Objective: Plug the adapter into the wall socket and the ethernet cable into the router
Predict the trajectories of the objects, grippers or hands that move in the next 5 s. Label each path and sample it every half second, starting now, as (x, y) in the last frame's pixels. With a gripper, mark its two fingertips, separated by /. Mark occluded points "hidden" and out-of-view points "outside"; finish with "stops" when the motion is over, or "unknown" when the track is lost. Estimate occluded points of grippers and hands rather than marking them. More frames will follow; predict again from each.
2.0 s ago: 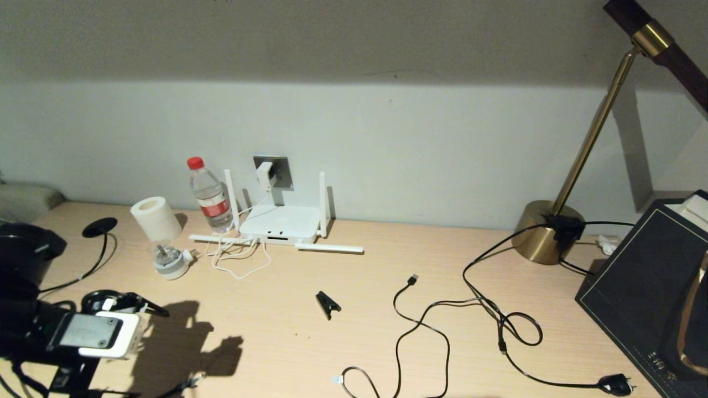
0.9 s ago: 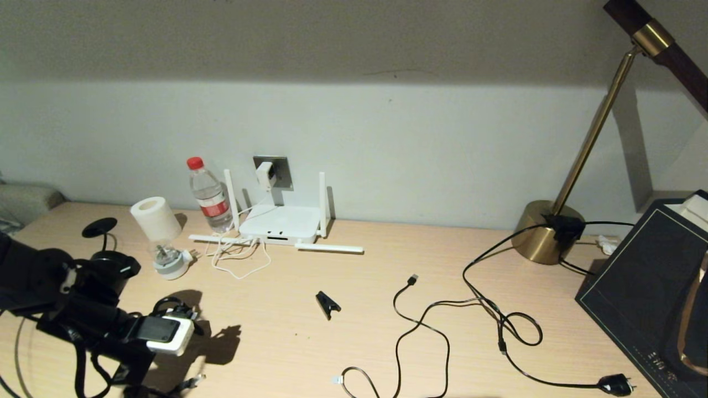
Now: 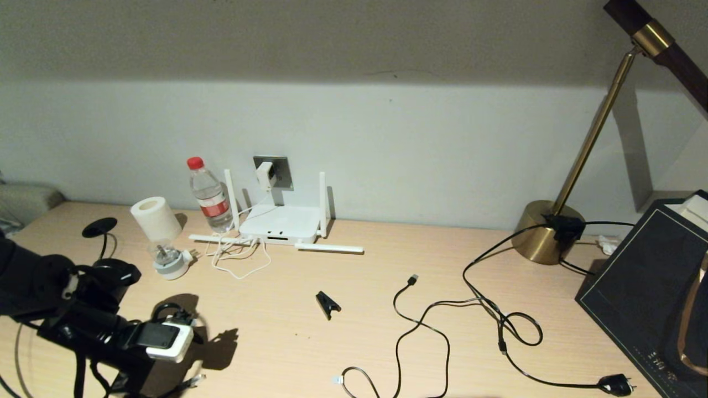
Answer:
black ethernet cable: (111, 389) (111, 389) (112, 388) (123, 348) (143, 268) (167, 240) (191, 220) (211, 218) (230, 223) (249, 226) (265, 209)
robot's left gripper: (197, 344)/outside (196, 347)/outside (187, 364)/(173, 397) (181, 373)/(180, 375) (229, 244)/(229, 247) (258, 182)/(258, 185) (273, 179)/(273, 181) (289, 190)/(290, 193) (323, 207)/(323, 210) (337, 195)/(338, 198) (367, 170)/(367, 173)
robot's right gripper: outside outside outside outside outside outside outside outside (504, 204)/(515, 203) (422, 195)/(449, 188) (404, 174)/(444, 169)

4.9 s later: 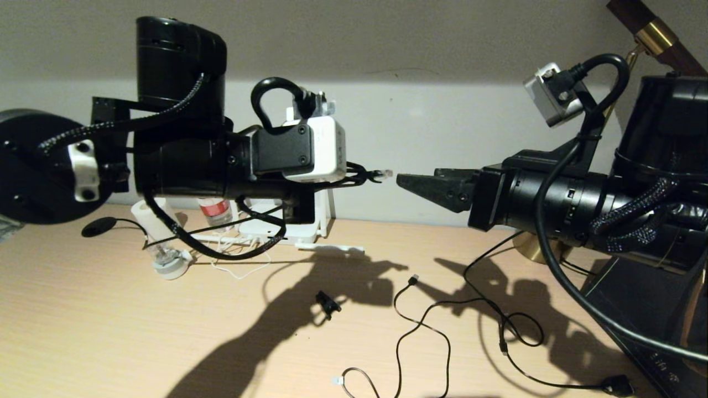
black ethernet cable: (263, 209) (278, 211) (279, 210) (280, 209) (282, 209) (283, 210) (284, 212) (286, 214) (289, 215) (291, 210) (293, 190)
robot's left gripper: (361, 170)/(362, 174) (389, 165)/(389, 169) (391, 166)/(391, 169) (391, 163)/(391, 167) (395, 158)/(395, 162) (402, 159)/(402, 163) (402, 165)/(402, 168) (403, 164)/(403, 168) (409, 143)/(410, 176) (382, 135)/(385, 204) (374, 83)/(385, 178)
robot's right gripper: (403, 174)/(443, 170) (406, 169)/(450, 164) (404, 169)/(449, 164) (401, 166)/(447, 161) (398, 167)/(444, 163) (403, 162)/(449, 158) (416, 164)/(441, 162) (426, 162)/(430, 161) (425, 164)/(428, 164) (434, 153)/(437, 154) (417, 128)/(419, 133)

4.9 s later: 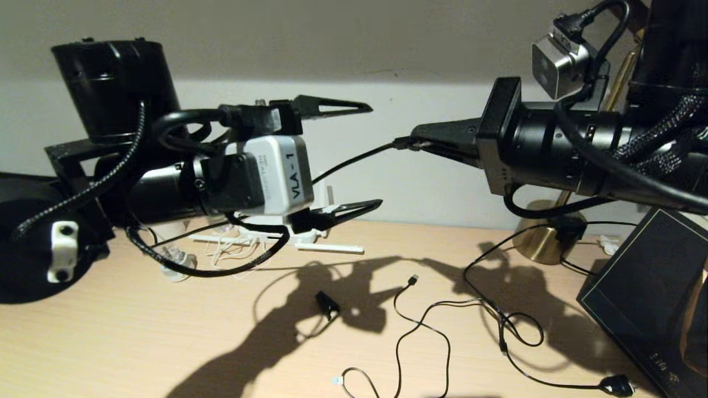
black ethernet cable: (291, 195) (298, 176) (305, 157) (304, 156) (303, 158) (303, 160) (303, 161) (303, 161) (303, 159) (303, 155) (303, 162)
robot's left gripper: (367, 109)/(377, 195) (394, 63)/(403, 171) (400, 68)/(408, 175) (412, 42)/(422, 160) (425, 44)/(433, 165) (428, 86)/(431, 143) (431, 116)/(431, 119) (429, 108)/(430, 127) (421, 68)/(427, 147) (424, 106)/(425, 115) (425, 109)/(425, 116)
robot's right gripper: (421, 131)/(424, 135) (433, 123)/(433, 130) (457, 93)/(456, 102) (452, 92)/(451, 101) (443, 101)/(443, 110) (442, 103)/(442, 112) stops

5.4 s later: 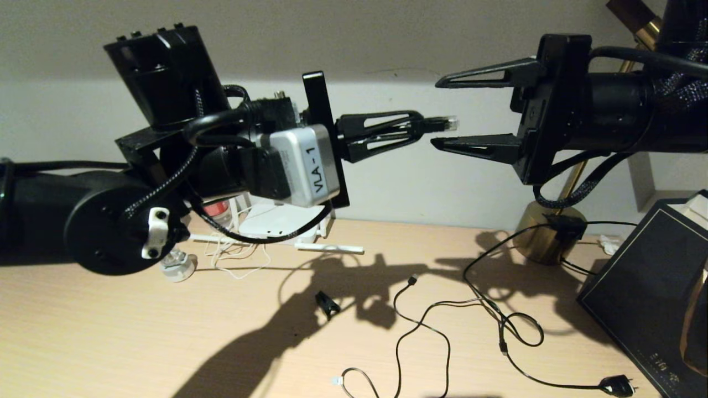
black ethernet cable: (302, 169) (231, 183) (186, 213) (186, 280) (193, 332) (195, 343) (196, 344) (188, 339) (177, 327) (166, 313) (165, 311)
robot's left gripper: (422, 120)/(422, 127) (321, 126)/(323, 131) (274, 135)/(276, 136) (262, 216)/(264, 216) (256, 266)/(259, 266) (254, 278)/(257, 278) (251, 277)/(255, 277) (245, 258)/(248, 258) (258, 245)/(260, 245) stops
robot's right gripper: (444, 80)/(439, 134) (535, 95)/(538, 131) outside outside outside outside outside stops

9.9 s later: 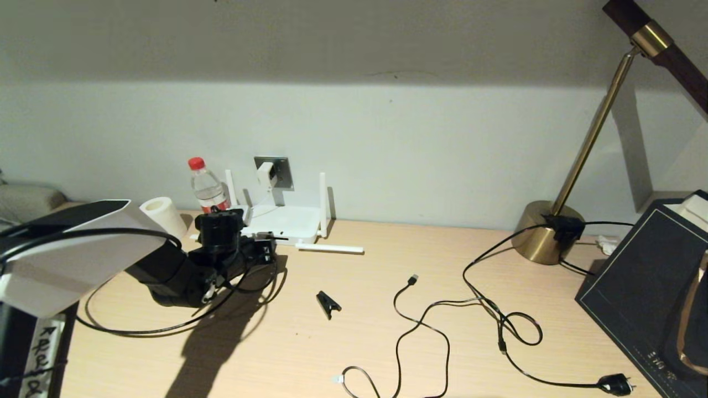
robot's left gripper: (264, 242)/(266, 242) (265, 243)/(267, 243) (266, 245)/(268, 245) (266, 247)/(268, 247) (266, 244)/(269, 244) (267, 242)/(269, 242) (267, 241)/(269, 240) (267, 242)/(269, 242) (263, 242)/(272, 242) (255, 241)/(281, 240) (253, 247)/(278, 247)

